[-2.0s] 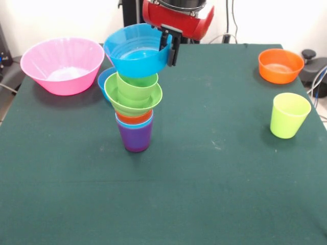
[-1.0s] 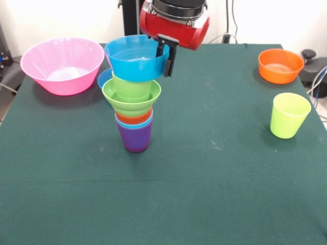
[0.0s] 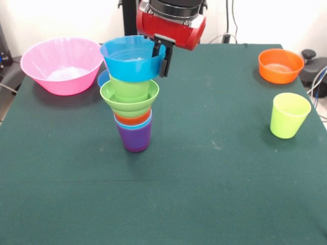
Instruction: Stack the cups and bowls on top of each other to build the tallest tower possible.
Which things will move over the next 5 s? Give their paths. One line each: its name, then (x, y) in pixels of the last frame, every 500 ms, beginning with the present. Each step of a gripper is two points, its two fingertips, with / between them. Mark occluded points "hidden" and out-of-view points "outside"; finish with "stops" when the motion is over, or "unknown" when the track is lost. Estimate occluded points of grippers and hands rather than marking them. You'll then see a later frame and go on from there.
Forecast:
translucent blue bowl: (133, 58) (133, 57) (133, 55) (133, 55) (133, 55) (130, 54) (127, 53) (127, 53) (126, 56) (122, 61) (124, 60)
gripper: (160, 74)/(160, 74) (160, 72)/(160, 72) (161, 68)/(161, 68) (161, 68)/(161, 68) (161, 68)/(161, 68) (156, 68)/(156, 68) (153, 67)/(153, 67) (153, 68)/(153, 68) (153, 71)/(153, 71) stops

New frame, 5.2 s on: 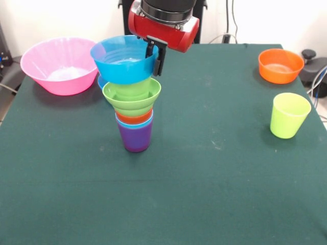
gripper: (153, 73)/(153, 73) (154, 73)/(154, 73) (155, 72)/(155, 72) (158, 71)/(158, 71) (158, 70)/(158, 70) (158, 70)/(158, 70) (157, 70)/(157, 70) (156, 75)/(156, 75) (156, 78)/(156, 78) (157, 78)/(155, 77) (167, 82)/(146, 74)

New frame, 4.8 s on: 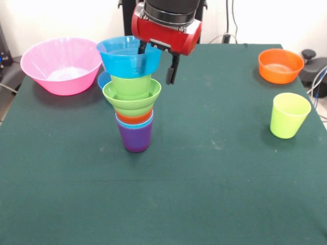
translucent blue bowl: (130, 57) (130, 57) (130, 56) (131, 54) (131, 54) (118, 58) (118, 56) (119, 56) (119, 55) (118, 58) (115, 63)
green cup: (131, 84) (131, 84) (132, 84) (132, 84) (132, 84) (123, 90) stops
green bowl: (132, 95) (132, 95) (132, 95) (132, 95) (132, 95) (126, 99) (125, 95) stops
gripper: (167, 82)/(145, 74) (167, 83)/(146, 75) (167, 84)/(146, 76) (161, 85)/(140, 77) (160, 84)/(139, 77) (147, 73)/(147, 73) (148, 73)/(148, 73) (149, 72)/(149, 72) (150, 71)/(150, 71) (150, 73)/(150, 73) (143, 80)/(143, 80)

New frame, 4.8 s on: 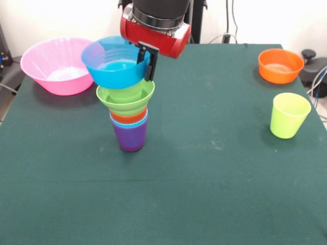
translucent blue bowl: (116, 62) (114, 64) (113, 65) (118, 66) (127, 67) (130, 62) (129, 58) (125, 56) (122, 57) stops
gripper: (145, 79)/(145, 79) (142, 81)/(142, 81) (142, 82)/(142, 82) (147, 82)/(147, 82) (159, 82)/(159, 82) (161, 77)/(161, 77) (159, 71)/(159, 71) (151, 73)/(151, 73) (148, 74)/(148, 74) stops

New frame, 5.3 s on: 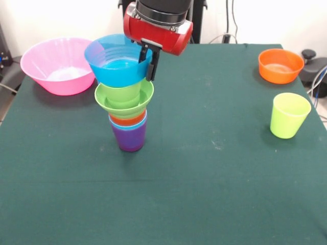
translucent blue bowl: (119, 60) (118, 61) (118, 60) (120, 58) (120, 58) (119, 60) (116, 63) (114, 66) (115, 66) stops

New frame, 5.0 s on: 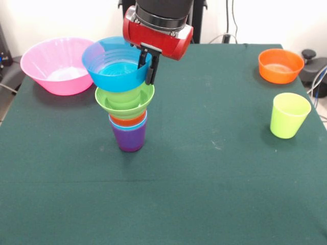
green cup: (122, 93) (122, 93) (122, 92) (121, 86) stops
gripper: (146, 82)/(146, 82) (146, 82)/(146, 82) (146, 82)/(146, 82) (157, 86)/(136, 78) (157, 86)/(136, 78) (157, 86)/(136, 78) (163, 86)/(141, 79) (167, 84)/(146, 76) (167, 80)/(146, 72) (167, 73)/(145, 65) (165, 55)/(144, 45)

